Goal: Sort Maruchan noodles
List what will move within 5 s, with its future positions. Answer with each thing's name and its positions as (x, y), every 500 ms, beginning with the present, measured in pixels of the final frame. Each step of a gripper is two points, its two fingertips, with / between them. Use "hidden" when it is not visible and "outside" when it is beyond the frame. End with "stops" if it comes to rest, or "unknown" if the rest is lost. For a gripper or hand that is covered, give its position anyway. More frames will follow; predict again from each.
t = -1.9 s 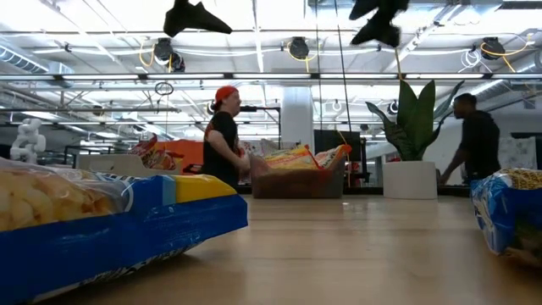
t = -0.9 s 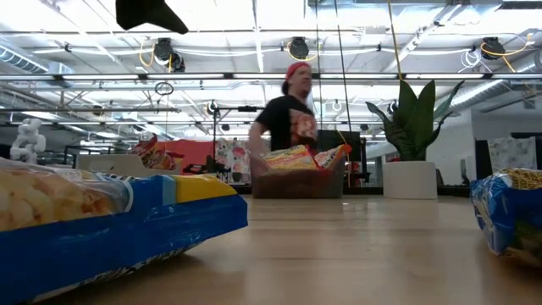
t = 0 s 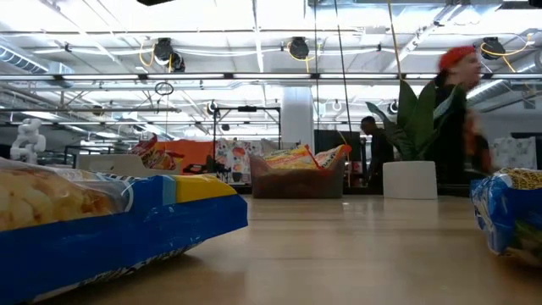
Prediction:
blue Maruchan soy sauce ramen packet: (523, 215) (523, 215) (523, 215) (519, 215) (510, 215) (481, 208) (449, 108) (405, 63) (371, 56) (352, 59) (346, 72)
robot's left gripper: outside outside outside (219, 3)/outside (209, 22)/outside (215, 26)/outside (243, 30)/outside (270, 5)/outside (279, 12)/outside (299, 24)/outside (308, 66)/(325, 46)
robot's right gripper: outside outside outside outside outside outside (527, 18)/(527, 18) outside outside (368, 7)/(368, 7) (357, 19)/(357, 19)

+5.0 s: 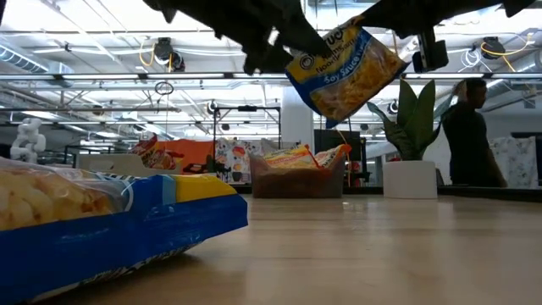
robot's left gripper: (310, 69)/(327, 50) (333, 105)/(353, 87) (341, 93)/(352, 83) (343, 90)/(351, 81) (337, 73)/(345, 61) (245, 1)/outside outside outside outside outside outside
robot's right gripper: (357, 19)/(357, 19) (355, 22)/(355, 22) (354, 26)/(354, 26) (350, 31)/(351, 38) (355, 11)/(356, 32) outside/(378, 6) (371, 4)/(371, 26) (363, 9)/(364, 29) (361, 7)/(363, 26) outside/(353, 13) outside/(336, 3)

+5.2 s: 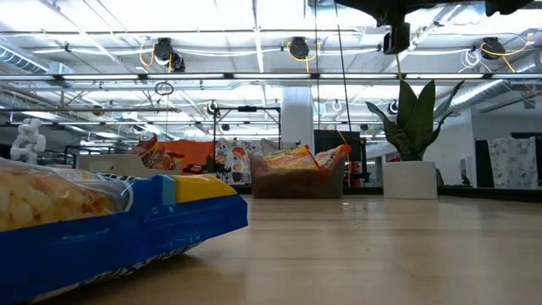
blue Maruchan soy sauce ramen packet: (93, 225) (93, 225) (93, 225) (93, 225) (93, 225) (93, 225) (93, 225) (93, 225) (93, 225) (89, 217) (80, 157)
robot's right gripper: outside outside outside outside outside (363, 4)/(361, 78) outside/(246, 73) (224, 80)/(227, 134) (242, 212)/(233, 223) (233, 224)/(227, 228) (211, 154)/(211, 154)

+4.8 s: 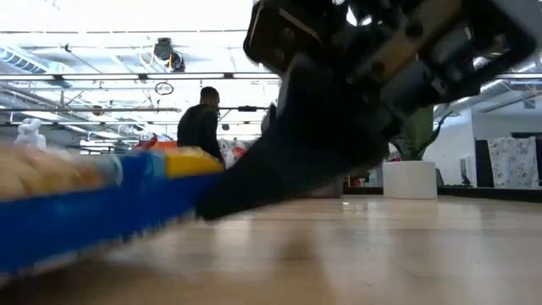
blue Maruchan soy sauce ramen packet: (83, 203) (89, 106) (145, 90) (173, 94) (202, 98) (198, 88) (195, 78) hidden hidden hidden hidden
robot's left gripper: outside outside outside (198, 17)/outside (196, 56)/(201, 30) (202, 77)/(207, 59) (200, 82)/(204, 69) (178, 64)/(179, 48) outside outside outside
robot's right gripper: (217, 203)/(217, 203) (220, 78)/(220, 78) outside (226, 19)/(226, 19) (233, 41)/(233, 41) (231, 36)/(231, 36) (223, 17)/(223, 17) outside/(247, 16) outside outside outside

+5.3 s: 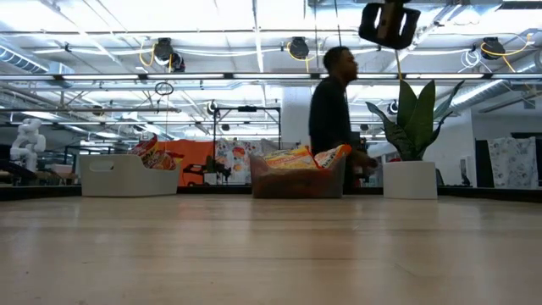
robot's left gripper: outside outside outside (52, 3)/outside (109, 4)/outside outside (134, 5)/(134, 5) (134, 34)/(134, 34) (133, 57)/(133, 57) (142, 65)/(142, 65) (145, 75)/(145, 75)
robot's right gripper: outside outside outside/(289, 10) outside outside (311, 13)/(311, 13) (314, 26)/(314, 26) (314, 37)/(314, 37) (358, 52)/(358, 52) (385, 56)/(385, 56) (403, 56)/(403, 56)

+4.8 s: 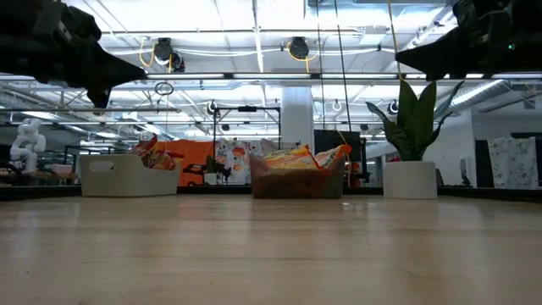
robot's left gripper: (145, 75)/(145, 75) (146, 75)/(145, 75) (146, 80)/(146, 80) (145, 80)/(145, 80) (143, 80)/(143, 80) (142, 79)/(142, 79) (130, 52)/(130, 52) (134, 76)/(134, 76) stops
robot's right gripper: (395, 55)/(395, 55) (415, 51)/(415, 51) (415, 67)/(415, 67) (413, 65)/(413, 65) (417, 72)/(417, 72) (415, 81)/(415, 81) stops

